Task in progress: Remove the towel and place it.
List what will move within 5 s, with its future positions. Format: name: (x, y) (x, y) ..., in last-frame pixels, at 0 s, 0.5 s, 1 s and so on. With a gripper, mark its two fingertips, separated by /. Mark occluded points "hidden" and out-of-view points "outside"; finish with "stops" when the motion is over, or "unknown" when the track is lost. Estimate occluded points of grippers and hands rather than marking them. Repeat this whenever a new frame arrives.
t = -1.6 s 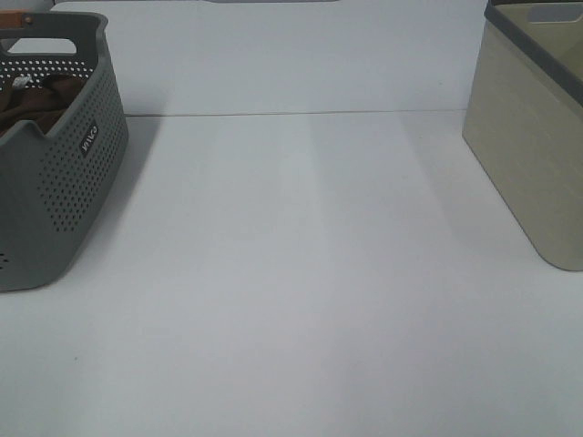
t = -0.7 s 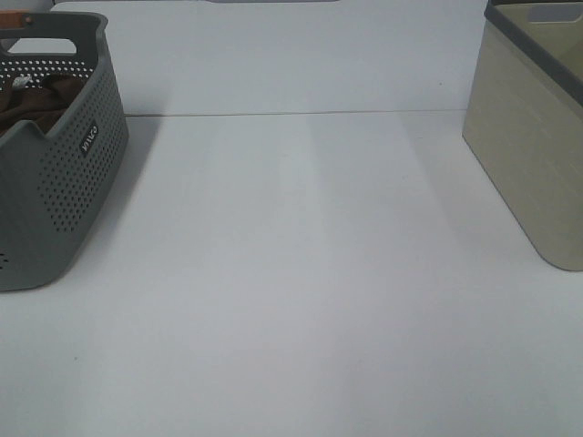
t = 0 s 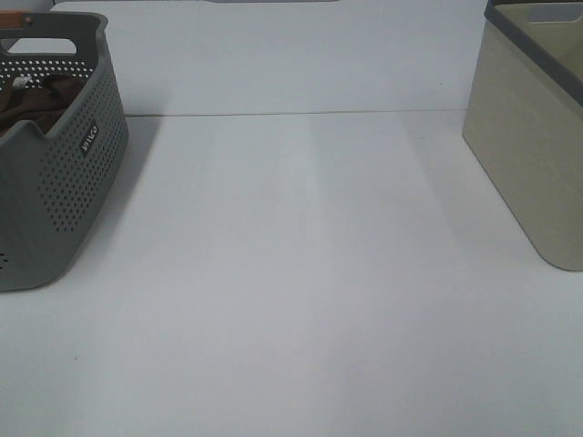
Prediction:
left gripper: outside outside outside outside outside outside outside outside (0, 78)/(22, 74) (2, 86)/(32, 81) (3, 95)/(37, 90)

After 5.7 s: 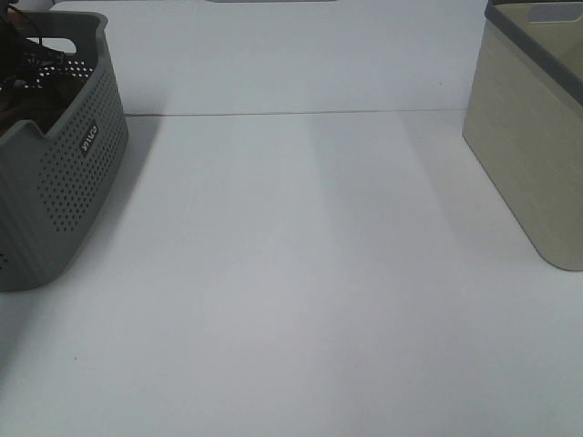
brown towel: (33, 106) (33, 106) (33, 106) (32, 105) (30, 99) (32, 74) (46, 54) (108, 53) (171, 63) (189, 66) (197, 66)
left gripper: (2, 100)/(33, 96) (3, 103)/(23, 100) (5, 106)/(15, 105) (5, 99)/(10, 98) (0, 76)/(4, 76) outside outside outside outside outside outside
right gripper: outside outside outside outside outside outside outside outside (530, 257)/(532, 246) (447, 175)/(450, 165) (336, 155)/(341, 145)

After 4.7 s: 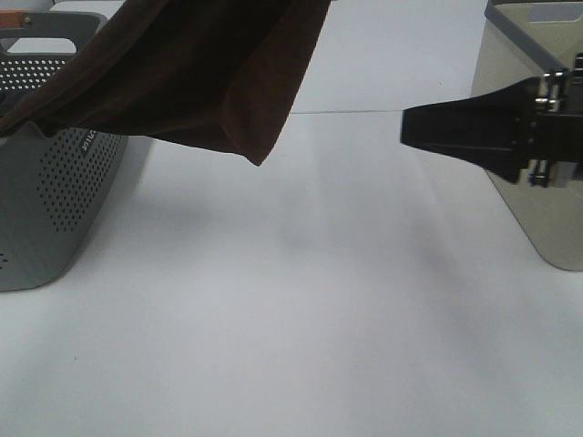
brown towel: (191, 66) (200, 66) (213, 64) (232, 70) (241, 71) (251, 73) (253, 68) (262, 69) (249, 58) (230, 45) (282, 72)
right gripper: (402, 130)/(404, 120) (304, 167)/(309, 158) (268, 163)/(283, 145) (254, 149)/(281, 126) (264, 118)/(292, 105) (306, 94)/(327, 87) (325, 108)/(338, 101) (333, 115)/(338, 109) outside outside outside

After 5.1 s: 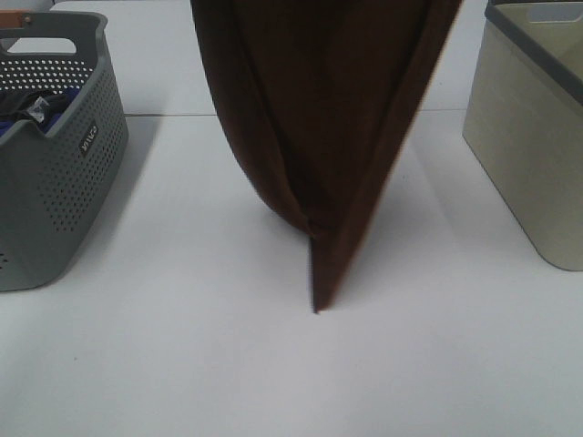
brown towel: (324, 96) (370, 112) (356, 90) (342, 45) (319, 65) (321, 87) (322, 126) (320, 195) (319, 279) (317, 304) (317, 310)
left gripper: outside outside outside outside outside outside outside (145, 190)/(153, 190) (118, 350)/(126, 350) (129, 422)/(138, 422) (117, 434)/(153, 434)
right gripper: outside outside outside outside outside outside outside (453, 233)/(461, 235) (512, 399)/(521, 402) (531, 432)/(542, 433) (520, 435)/(557, 435)

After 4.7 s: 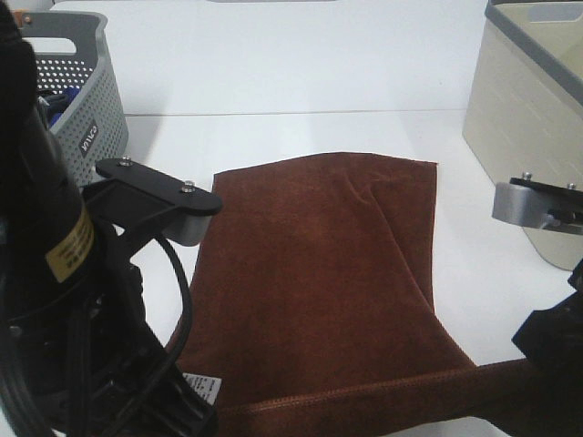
left gripper: (132, 433)/(141, 433) (110, 434)/(158, 434) (89, 430)/(172, 431) (80, 355)/(166, 356) (94, 146)/(177, 147) (119, 97)/(191, 100) (138, 106)/(205, 111) (146, 109)/(211, 116) stops
right gripper: (534, 435)/(545, 435) (513, 434)/(563, 435) (495, 432)/(579, 432) (480, 374)/(563, 363) (431, 165)/(485, 158) (398, 140)/(441, 133) (414, 161)/(445, 157) (412, 176)/(438, 173) (412, 179)/(442, 175) (416, 176)/(447, 173) (416, 179)/(439, 177)

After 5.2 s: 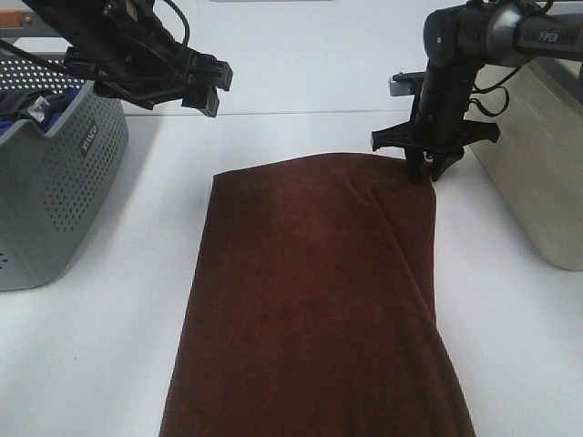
left gripper: (147, 109)/(211, 117) (159, 121)/(218, 128) (171, 137)/(225, 144) (183, 163)/(234, 164) (195, 188)/(243, 185) (209, 184)/(239, 182) (225, 175)/(232, 174) (223, 157)/(235, 156) (204, 157)/(230, 155) (199, 171)/(233, 167) (208, 179)/(241, 174)
right gripper: (415, 182)/(435, 180) (423, 175)/(433, 173) (427, 171)/(432, 170) (425, 171)/(430, 170) stops

